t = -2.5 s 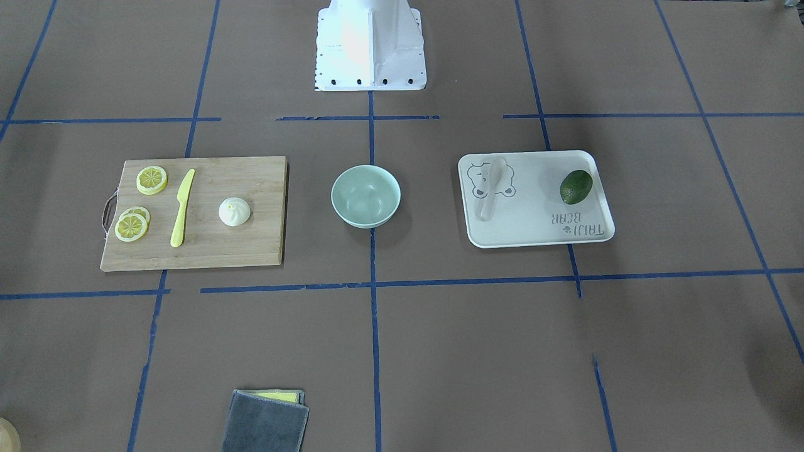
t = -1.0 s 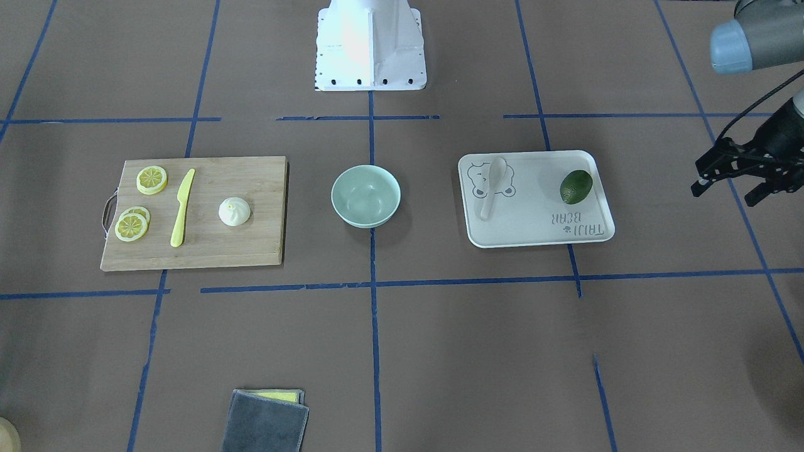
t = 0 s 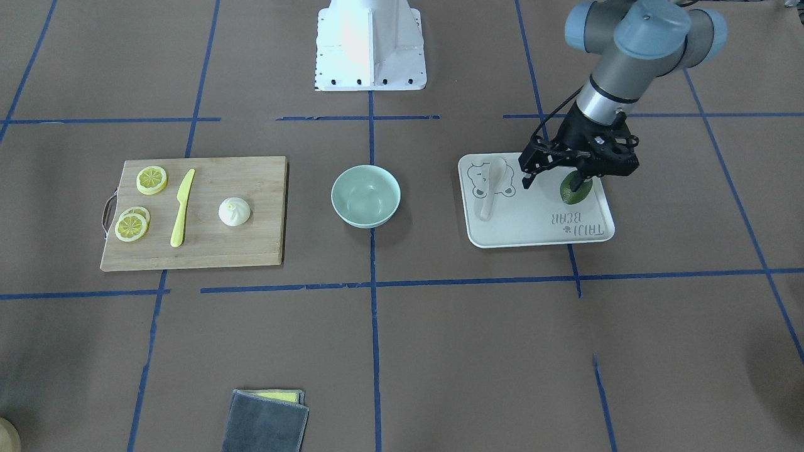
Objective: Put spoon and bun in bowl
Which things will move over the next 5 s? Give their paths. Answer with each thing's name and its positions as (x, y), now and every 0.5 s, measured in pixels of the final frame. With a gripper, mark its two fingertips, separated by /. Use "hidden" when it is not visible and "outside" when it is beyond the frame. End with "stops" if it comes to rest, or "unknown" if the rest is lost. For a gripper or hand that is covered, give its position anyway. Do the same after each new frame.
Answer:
white spoon: (489, 188) (489, 188) (489, 188) (489, 188) (489, 188) (489, 188) (489, 188) (489, 189) (496, 196) (508, 207) (481, 203)
robot's left gripper: (572, 190)/(528, 187) (536, 191)/(494, 189) (520, 194)/(481, 192) (512, 196)/(477, 195) (508, 196)/(476, 195) (506, 198)/(478, 198) (501, 199)/(479, 199) (492, 198)/(484, 198) (502, 205)/(494, 205) (510, 219)/(502, 219) (467, 209)/(459, 210)
robot's right gripper: outside (4, 176)/outside (73, 187)/(20, 195) (108, 187)/(56, 196) (127, 185)/(76, 195) (146, 184)/(96, 194) (165, 185)/(115, 194) (172, 186)/(122, 194) (200, 187)/(150, 196) (234, 193)/(186, 199) (250, 199)/(204, 205)

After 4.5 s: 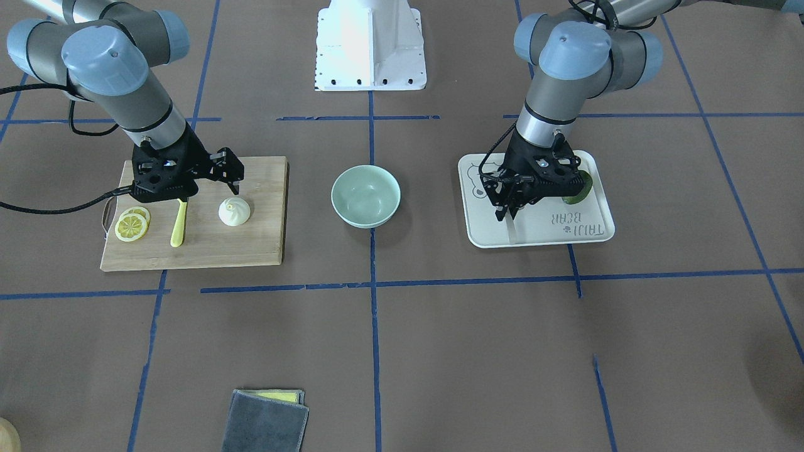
white spoon: (509, 208) (478, 202) (447, 196) (415, 196) (385, 200) (379, 205) (374, 209) stops
white bun: (234, 211) (234, 211) (234, 211) (234, 211) (233, 213) (232, 216) (230, 220) (247, 215) (273, 206) (299, 197) (325, 191)
robot's left gripper: (508, 219)/(500, 219) (462, 207)/(454, 208) (433, 195)/(425, 197) (415, 196)/(408, 198) (385, 201)/(378, 203) (380, 208)/(373, 210) (388, 209)/(370, 214) (417, 209)/(376, 219) (511, 212)/(463, 219) (619, 215)/(565, 219) (724, 218)/(662, 219)
robot's right gripper: (236, 193)/(188, 200) (250, 200)/(204, 206) (249, 209)/(208, 214) (237, 214)/(227, 215) (236, 213)/(228, 214) (229, 217)/(224, 218) (231, 219)/(226, 220) (239, 218)/(234, 219) (269, 207)/(264, 208) (327, 191)/(322, 192) (369, 187)/(364, 188)

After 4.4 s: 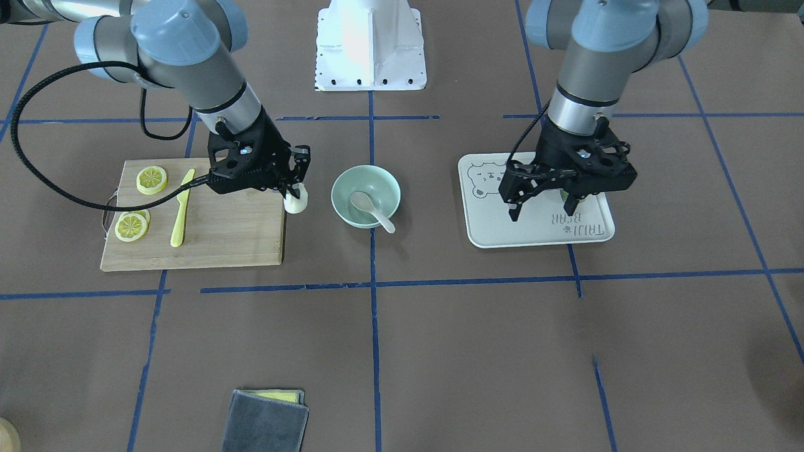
white bun: (294, 198) (320, 192) (347, 186) (356, 190) stops
robot's left gripper: (599, 215)/(547, 219) (702, 218)/(642, 219) outside/(745, 209) outside/(789, 189) outside outside outside stops
robot's right gripper: (315, 194)/(310, 195) (365, 187)/(360, 188) (383, 184)/(361, 188) (395, 175)/(349, 185) (396, 171)/(349, 182) (362, 178)/(311, 190) (241, 214)/(186, 226) (122, 228)/(61, 240) outside outside outside

